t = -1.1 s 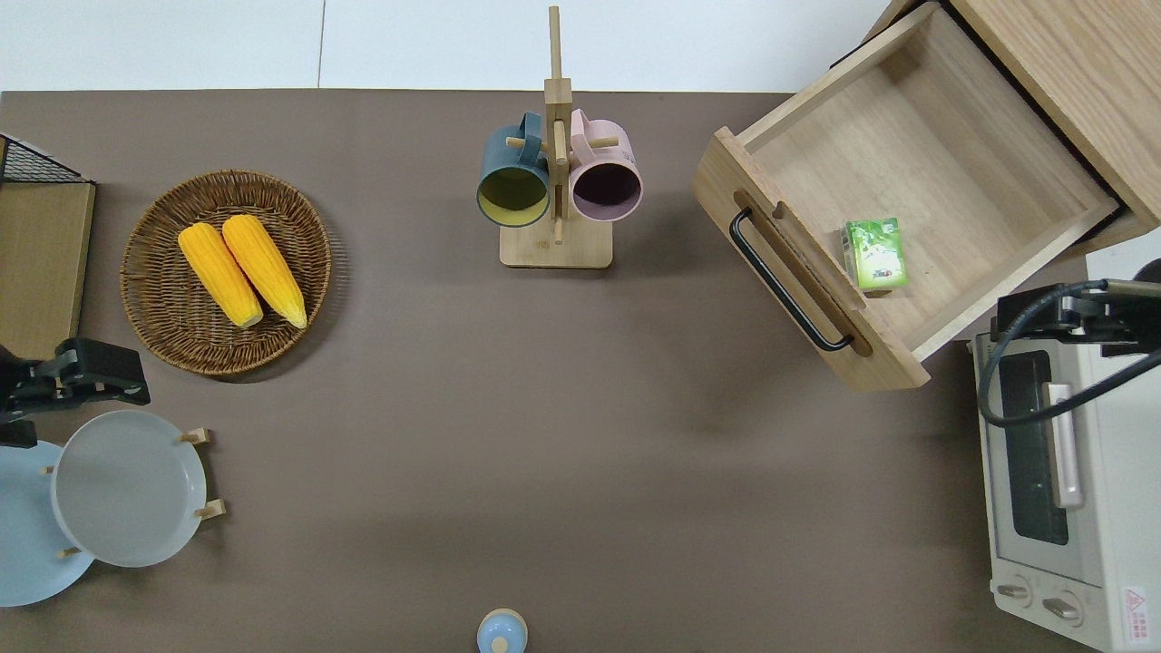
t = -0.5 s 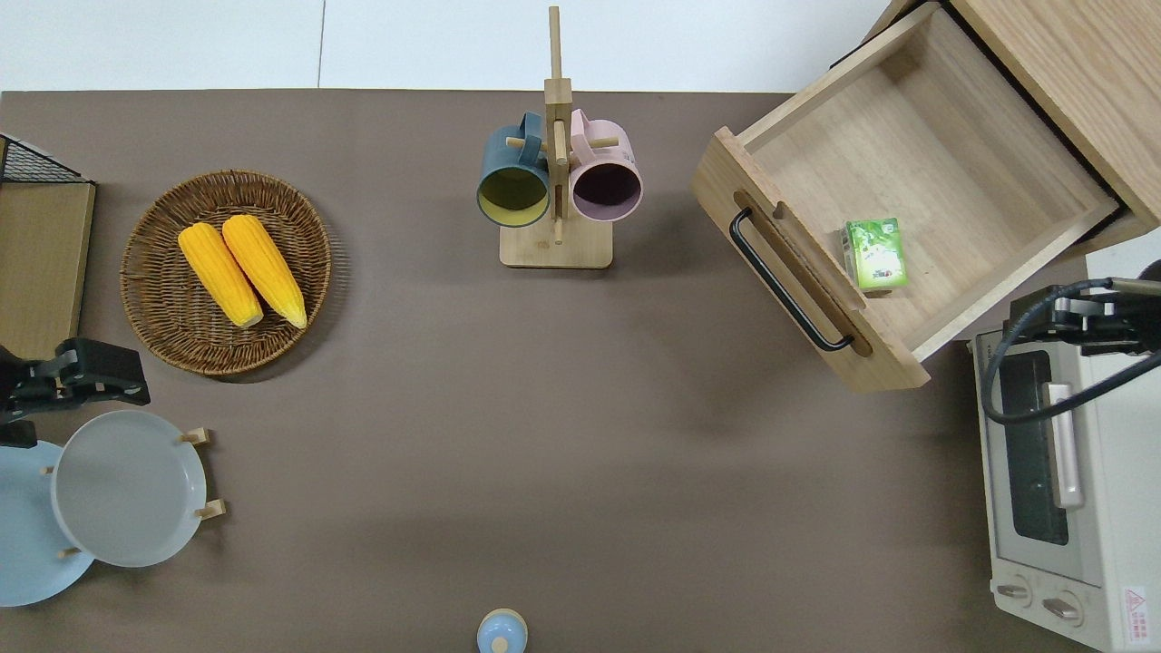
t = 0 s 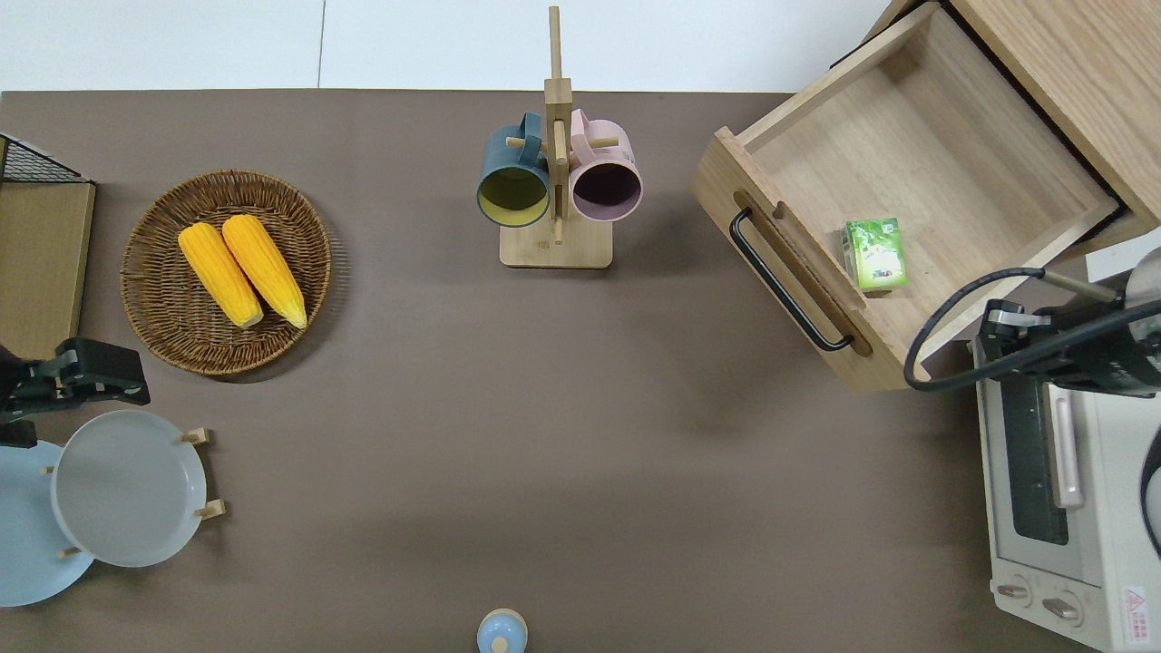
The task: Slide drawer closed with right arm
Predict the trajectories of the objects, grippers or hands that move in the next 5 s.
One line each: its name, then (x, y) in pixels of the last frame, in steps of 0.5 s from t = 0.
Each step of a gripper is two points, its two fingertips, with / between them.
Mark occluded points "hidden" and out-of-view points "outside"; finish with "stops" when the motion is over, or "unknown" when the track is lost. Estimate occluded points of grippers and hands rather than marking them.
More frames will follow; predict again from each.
wooden drawer with black handle: (902, 200) (902, 200) (902, 200) (902, 200) (902, 200) (902, 200) (902, 200) (918, 188) (949, 166) (990, 136) (1022, 113)
small green carton: (874, 254) (874, 254) (874, 254) (874, 254) (874, 254) (874, 254) (874, 254) (889, 242) (918, 222) (957, 193) (986, 172)
right gripper: (992, 321)/(994, 339) (893, 360)/(899, 376) (800, 368)/(809, 383) (763, 343)/(772, 356) (763, 322)/(772, 334) (771, 306)/(780, 317) (788, 290)/(797, 301) (807, 277)/(816, 287) (841, 253)/(850, 264) (885, 222)/(894, 233) (919, 198)/(928, 209)

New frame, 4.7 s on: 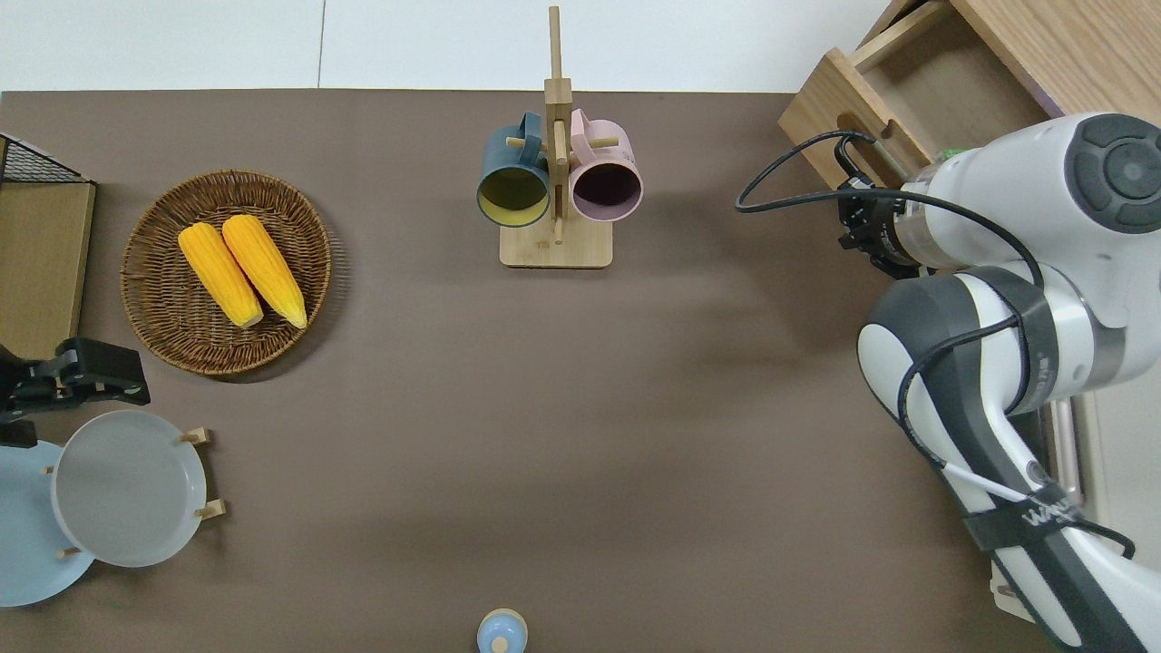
wooden drawer with black handle: (1005, 125) (1031, 107) (1062, 86) (1090, 66) (1101, 58) stops
small green carton: (970, 183) (994, 166) (1023, 146) (1041, 132) hidden hidden hidden hidden hidden hidden hidden
right gripper: (900, 210)/(909, 221) (928, 192)/(937, 203) (961, 171)/(970, 182) (991, 152)/(1000, 163) (1003, 145)/(1012, 156) (996, 147)/(1005, 158) (938, 169)/(946, 181) (866, 216)/(871, 232) (851, 263)/(854, 280) (883, 291)/(885, 308) (915, 319)/(915, 337)

